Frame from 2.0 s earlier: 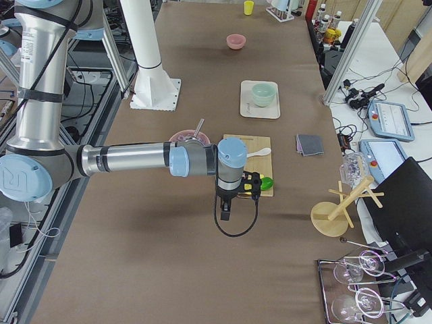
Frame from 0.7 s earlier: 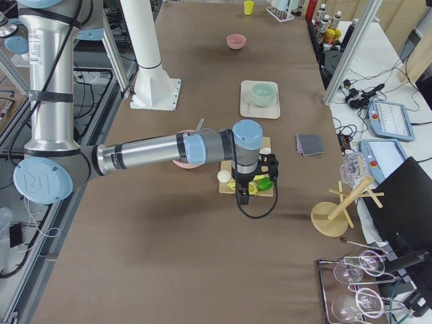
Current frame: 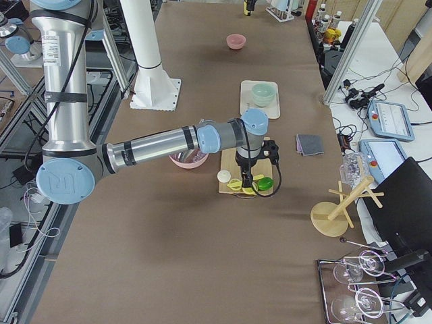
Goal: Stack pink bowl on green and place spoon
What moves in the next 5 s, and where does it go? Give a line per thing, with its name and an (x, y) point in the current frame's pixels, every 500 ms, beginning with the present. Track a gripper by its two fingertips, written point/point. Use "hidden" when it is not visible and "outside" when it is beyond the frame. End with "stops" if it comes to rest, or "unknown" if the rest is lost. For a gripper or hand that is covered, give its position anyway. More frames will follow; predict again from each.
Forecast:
small pink bowl: (236, 41) (236, 41) (236, 42) (237, 43) (244, 48) (250, 54) (255, 63) (260, 73) (265, 83) (264, 86) (264, 88)
robot's left gripper: (252, 11)/(248, 16) (245, 27)/(242, 32) (240, 36)/(238, 38) (238, 38)/(238, 38) (241, 38)/(241, 38) (250, 49)/(250, 49) (249, 67)/(249, 67) (258, 73)/(258, 73) (261, 76)/(261, 76) (262, 79)/(262, 79) (259, 82)/(259, 82)
robot's right gripper: (241, 166)/(244, 186) (241, 157)/(245, 175) stops

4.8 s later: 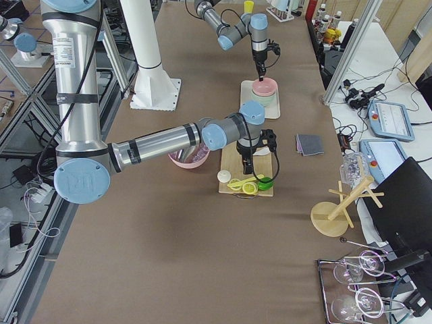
robot's left gripper: (260, 81)/(260, 81) (258, 83)/(258, 84) (258, 84)/(258, 85) (259, 78)/(261, 84) (260, 56)/(261, 62) (258, 21)/(256, 28) outside outside stops
robot's right gripper: (242, 155)/(246, 173) (242, 155)/(246, 173) (242, 155)/(246, 173) (242, 154)/(246, 172) (244, 151)/(248, 168) (249, 143)/(253, 159) (249, 138)/(254, 152) (249, 144)/(253, 158) (249, 150)/(251, 159) stops

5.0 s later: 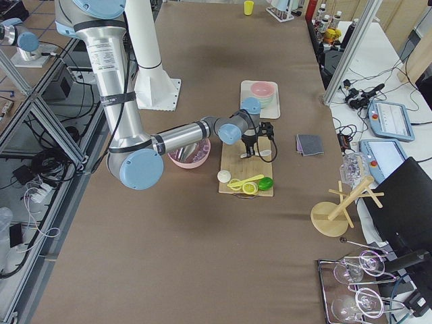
white spoon: (257, 153) (264, 131) (268, 113) (268, 102) (267, 92) (266, 87) (262, 89) (259, 91) stops
robot's right gripper: (249, 154)/(249, 156) (255, 139)/(256, 142) (263, 106)/(263, 109) (269, 84)/(268, 86) (264, 82)/(263, 84) (260, 84)/(259, 85) (257, 85)/(256, 86) (258, 86)/(256, 90) (262, 82)/(257, 91) (271, 91)/(268, 101) (281, 108)/(280, 122)

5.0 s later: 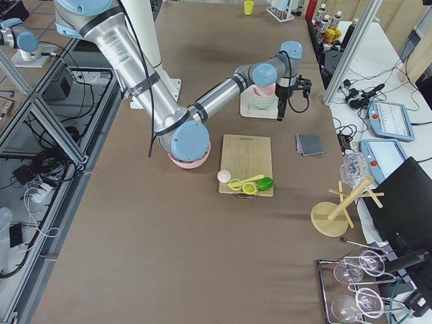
robot's right gripper: (280, 107)/(279, 120) (281, 132)/(283, 149) (262, 180)/(263, 202) (226, 212)/(224, 237) (217, 213)/(213, 238) (217, 212)/(214, 237) (218, 210)/(215, 235) stops

